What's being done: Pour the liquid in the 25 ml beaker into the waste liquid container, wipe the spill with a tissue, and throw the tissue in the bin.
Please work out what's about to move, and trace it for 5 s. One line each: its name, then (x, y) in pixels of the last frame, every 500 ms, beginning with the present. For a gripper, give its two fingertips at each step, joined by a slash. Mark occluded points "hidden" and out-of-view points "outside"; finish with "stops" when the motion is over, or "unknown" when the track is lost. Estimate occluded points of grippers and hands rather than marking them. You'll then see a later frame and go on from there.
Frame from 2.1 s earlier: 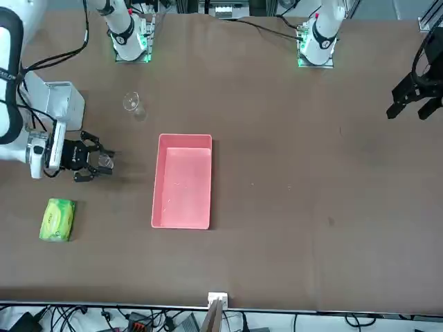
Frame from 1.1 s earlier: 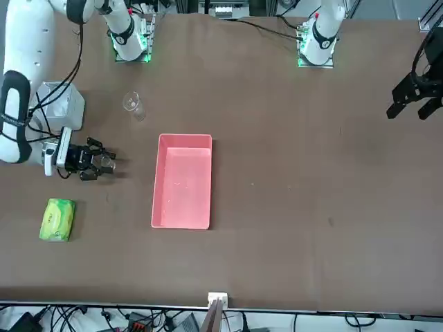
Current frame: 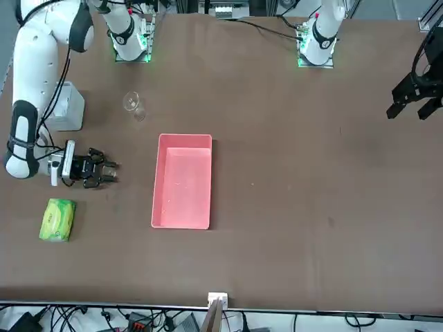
left gripper: (117, 165)/(115, 179) (117, 167)/(115, 181) (117, 168)/(115, 183) (116, 166)/(113, 185) (111, 163)/(108, 185) (99, 159)/(95, 182) (83, 154)/(79, 178) (71, 153)/(66, 177) (59, 159)/(54, 182) (56, 171)/(54, 185) (53, 183)/(53, 189)

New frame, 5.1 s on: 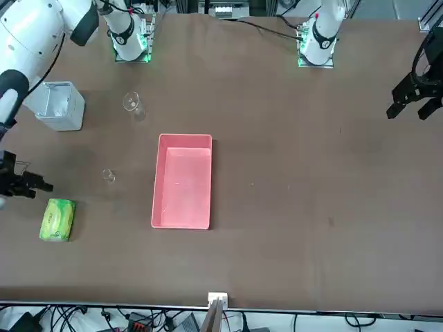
left gripper: (53, 186)/(53, 190) (49, 203)/(49, 206) (59, 216)/(59, 219) (66, 223)/(66, 226) (69, 223)/(68, 226) (67, 222)/(66, 225) stops

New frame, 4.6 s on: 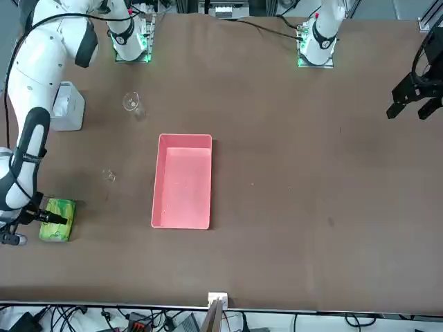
left gripper: (67, 221)/(66, 223) (65, 219)/(64, 222) (64, 218)/(63, 220) (65, 216)/(64, 219) (65, 215)/(65, 218) (64, 214)/(64, 217) (63, 214)/(62, 216) stops

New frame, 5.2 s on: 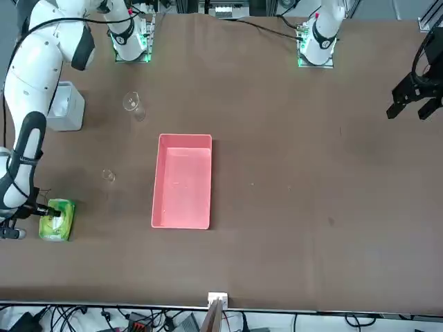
white tissue: (57, 219) (57, 220) (55, 220) (53, 220) (49, 219) (45, 220) (41, 217) (38, 210) (36, 203) (42, 201) (60, 204)
left gripper: (61, 213)/(60, 215) (60, 214)/(60, 216) (58, 216)/(57, 218) (54, 218)/(53, 220) (48, 219)/(47, 221) (42, 218)/(42, 220) (38, 210)/(37, 212) (34, 201)/(33, 203) (30, 192)/(29, 194) (34, 190)/(33, 192) (57, 194)/(56, 196)

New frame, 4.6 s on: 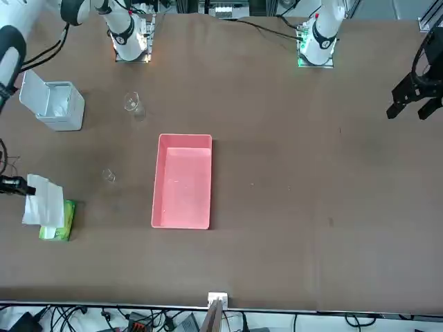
white tissue: (44, 201) (65, 205) (97, 205) (115, 201) (132, 193) (139, 189) (143, 187) (144, 187) (147, 188) (150, 189) (150, 191)
left gripper: (36, 190)/(35, 192) (64, 195)/(63, 197) (93, 195)/(93, 197) (112, 193)/(112, 195) (128, 186)/(128, 188) (135, 182)/(134, 184) (138, 180)/(138, 182) (140, 180)/(140, 182) (144, 182)/(144, 184) (149, 183)/(148, 185) (149, 185)/(149, 187)

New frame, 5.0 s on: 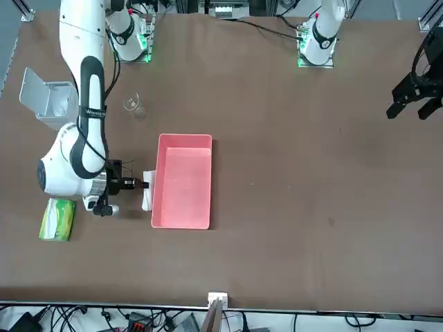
left gripper: (149, 185)/(149, 187) (150, 187)/(149, 189) (150, 189)/(149, 191) (148, 192)/(147, 194) (147, 196)/(146, 198) (150, 196)/(149, 198) (152, 195)/(151, 197) (153, 190)/(152, 192) (152, 186)/(152, 188) (152, 182)/(151, 184) (151, 178)/(150, 180)

